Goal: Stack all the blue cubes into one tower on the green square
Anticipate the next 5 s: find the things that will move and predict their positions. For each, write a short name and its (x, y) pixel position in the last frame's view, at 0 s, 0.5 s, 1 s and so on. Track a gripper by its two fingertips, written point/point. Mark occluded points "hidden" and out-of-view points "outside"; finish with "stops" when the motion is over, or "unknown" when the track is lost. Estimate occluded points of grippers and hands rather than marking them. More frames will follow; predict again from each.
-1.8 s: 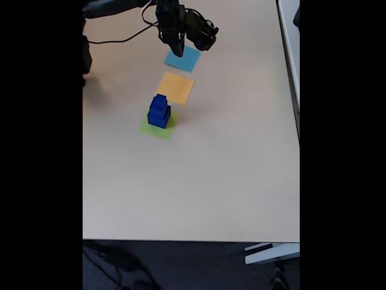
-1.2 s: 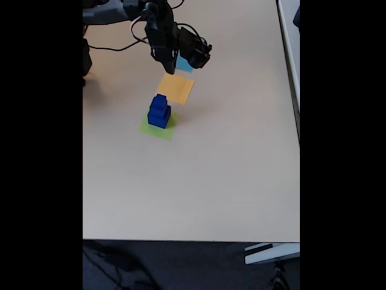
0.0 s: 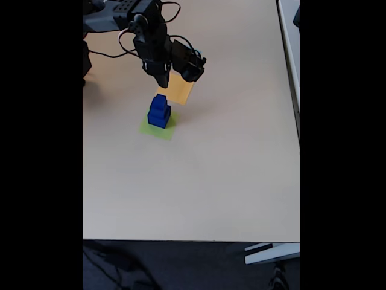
tiny blue cube: (165, 86) (163, 91) (162, 93) (161, 94) stops
gripper: (167, 83)/(167, 84) (166, 88)/(166, 89) (165, 89)/(164, 90) (164, 90)/(163, 91) (164, 91)/(163, 93) (165, 92)/(164, 93) (163, 93)/(162, 94) stops

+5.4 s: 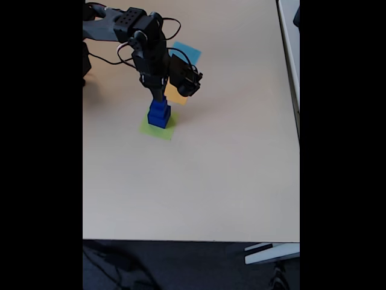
gripper: (163, 93)/(161, 99) (163, 94)/(162, 100) (165, 86)/(164, 92) (173, 86)/(173, 86) (176, 88)/(176, 88) (175, 94)/(175, 94) (174, 98)/(174, 98) (173, 100)/(173, 100) (172, 101)/(172, 101) stops

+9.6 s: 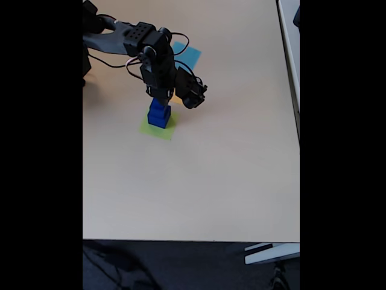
gripper: (167, 102)/(167, 102) (167, 102)/(167, 102) (174, 102)/(174, 102) (165, 71)/(165, 71) (151, 72)/(151, 72) (148, 69)/(148, 69) (143, 49)/(143, 49) (142, 33)/(142, 33) (140, 55)/(140, 55) (139, 65)/(139, 65) (138, 75)/(138, 75)

